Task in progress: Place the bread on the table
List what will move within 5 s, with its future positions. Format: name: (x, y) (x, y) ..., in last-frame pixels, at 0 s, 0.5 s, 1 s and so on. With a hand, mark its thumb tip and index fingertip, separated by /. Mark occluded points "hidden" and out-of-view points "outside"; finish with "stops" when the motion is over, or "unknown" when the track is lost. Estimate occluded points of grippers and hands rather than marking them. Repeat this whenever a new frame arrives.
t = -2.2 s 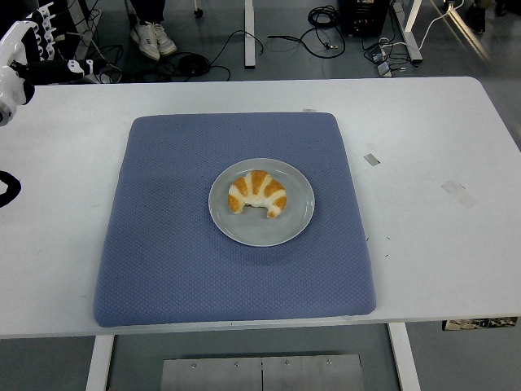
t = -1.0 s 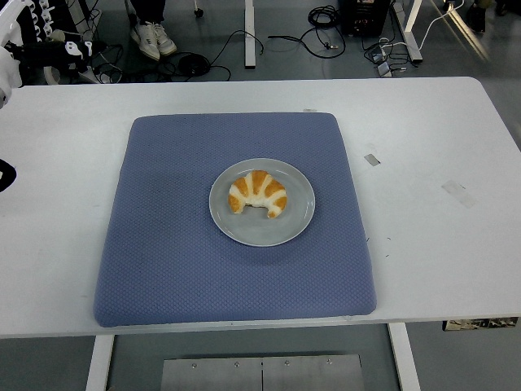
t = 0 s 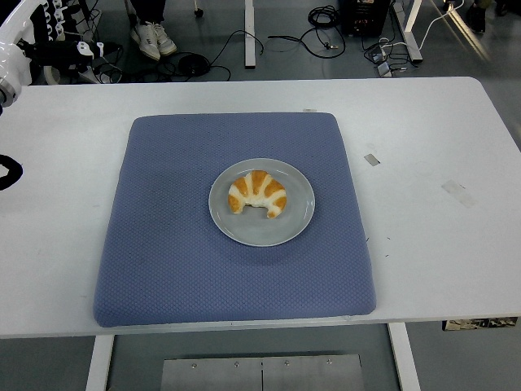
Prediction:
white and black robot hand: (116, 46)/(76, 20) (112, 43)/(69, 16) (149, 54)/(114, 5) (197, 95)/(183, 17) (239, 135)/(238, 59) (244, 172)/(253, 101) (245, 188)/(264, 119) (251, 204)/(280, 137) (244, 210)/(274, 148) (242, 214)/(271, 155) (248, 214)/(272, 166)

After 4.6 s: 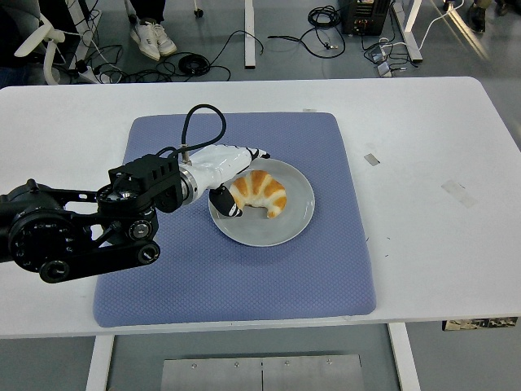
striped croissant: (257, 192) (257, 192) (256, 194) (253, 192) (240, 171) (195, 142) (157, 140) (151, 158) (150, 166) stops
white and black robot hand: (242, 214)/(270, 156) (249, 214)/(273, 169) (250, 210)/(270, 174) (249, 203)/(267, 175) (235, 183)/(252, 154) (191, 153)/(207, 124) (154, 152)/(168, 123) (148, 169)/(161, 140) (146, 177)/(160, 140) (149, 189)/(164, 124) (163, 156)/(167, 85)

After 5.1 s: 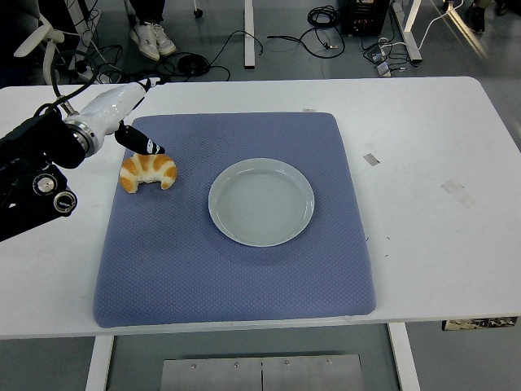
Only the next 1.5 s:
white and black robot hand: (164, 152)/(167, 80) (136, 90)/(108, 14) (80, 38)/(34, 2) (46, 32)/(3, 8)

